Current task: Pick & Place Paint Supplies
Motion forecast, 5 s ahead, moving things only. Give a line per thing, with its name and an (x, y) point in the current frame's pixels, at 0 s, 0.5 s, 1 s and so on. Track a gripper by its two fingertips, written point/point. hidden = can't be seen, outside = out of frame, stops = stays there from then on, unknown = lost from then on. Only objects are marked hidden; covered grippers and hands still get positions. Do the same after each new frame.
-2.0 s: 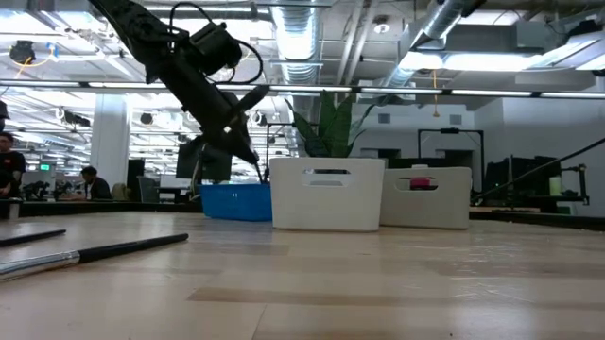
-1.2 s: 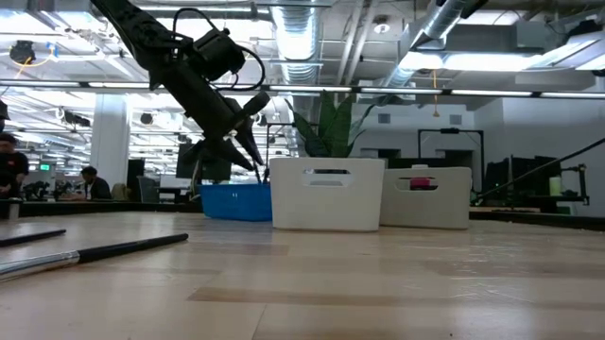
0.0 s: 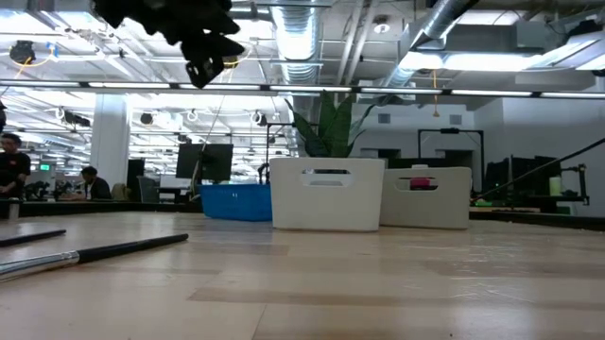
robot's left gripper: (243, 51)/(239, 34) (166, 40)/(163, 12) (96, 36)/(109, 10) outside outside outside outside outside outside outside outside/(3, 309)
robot's right gripper: (431, 10)/(452, 21) (431, 10)/(452, 22) (438, 8)/(453, 20) outside outside outside outside outside outside stops

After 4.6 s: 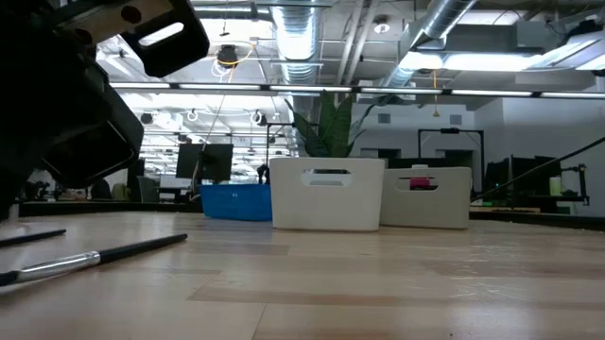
black paintbrush with silver ferrule: (89, 259) (93, 260) (96, 261) (107, 259) (117, 258) hidden hidden hidden hidden hidden hidden
robot's left gripper: outside outside/(15, 307) (12, 325)/(57, 305) outside/(2, 320) (29, 316)/(30, 316) (176, 194)/(176, 194) (252, 135)/(252, 135) (244, 110)/(244, 110) (260, 147)/(260, 147) (264, 160)/(264, 160) (250, 164)/(250, 164)
robot's right gripper: outside outside outside outside outside outside outside (445, 4)/(452, 16) (413, 17)/(426, 29) stops

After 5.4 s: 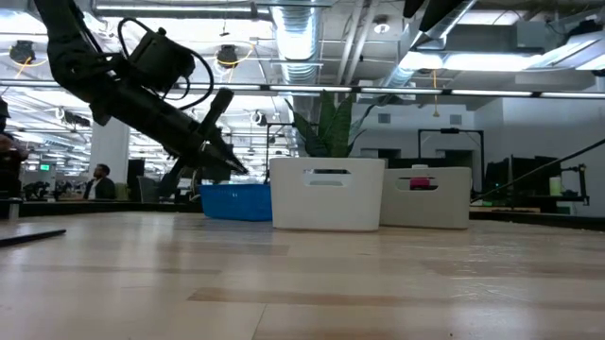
robot's left gripper: (246, 172)/(246, 172) (242, 178)/(242, 178) (247, 174)/(247, 174) (247, 181)/(247, 181) (248, 180)/(248, 180) (252, 174)/(252, 174) (249, 177)/(253, 171) (259, 161)/(264, 152) (263, 137)/(266, 127) (110, 39)/(113, 19) outside
robot's right gripper: (408, 21)/(423, 33) (406, 24)/(420, 35) (406, 24)/(420, 35) (404, 27)/(417, 38) (403, 28)/(416, 39) (402, 29)/(415, 40) (402, 31)/(415, 41) (400, 30)/(413, 40) (396, 27)/(410, 38) (390, 21)/(403, 33) (387, 13)/(397, 27)

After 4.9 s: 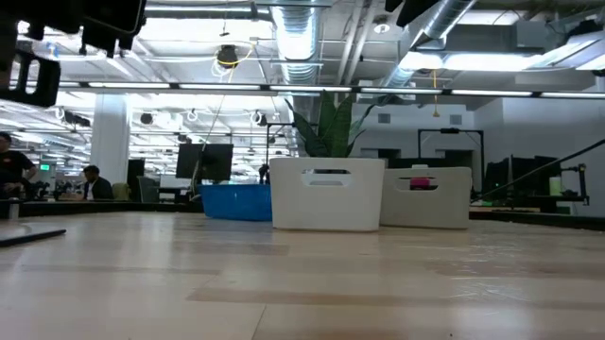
robot's right gripper: (390, 16)/(401, 29) (385, 12)/(394, 25) (388, 7)/(395, 20) outside/(406, 3) outside outside outside outside outside outside outside

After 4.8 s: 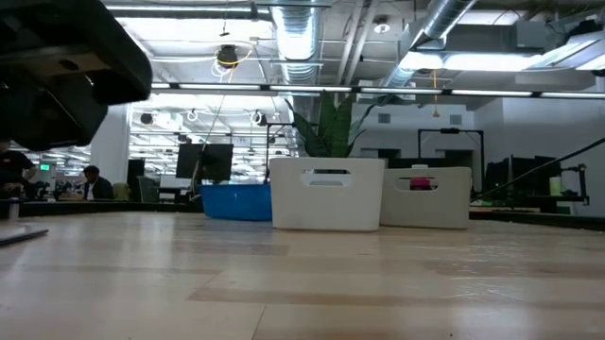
black paintbrush with copper ferrule: (14, 239) (41, 236) (79, 224) (154, 181) (197, 161) (227, 145) (247, 127) (246, 127) (239, 140) (240, 161) (242, 172)
robot's left gripper: outside outside (32, 222)/(32, 222) (122, 140)/(122, 140) (196, 112)/(196, 112) (229, 94)/(229, 94) (246, 74)/(246, 74) (248, 79)/(248, 79) (240, 92)/(240, 92) (248, 119)/(248, 119) (248, 131)/(248, 131)
robot's right gripper: outside outside outside outside/(422, 5) (394, 4)/(408, 20) (384, 13)/(399, 27) (382, 17)/(398, 31) (382, 20)/(398, 33) stops

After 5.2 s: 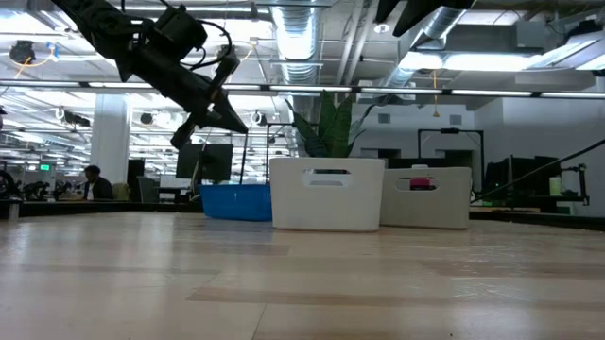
robot's left gripper: (247, 132)/(247, 132) (242, 139)/(242, 139) (242, 139)/(246, 135) (247, 135)/(254, 125) (251, 130)/(258, 118) (251, 119)/(257, 104) (237, 76)/(239, 54) outside outside outside outside
robot's right gripper: (382, 25)/(397, 37) (382, 24)/(397, 37) (382, 24)/(397, 37) (384, 20)/(398, 33) (385, 15)/(400, 30) (388, 10)/(402, 25) outside/(411, 16) outside/(419, 6) outside outside outside

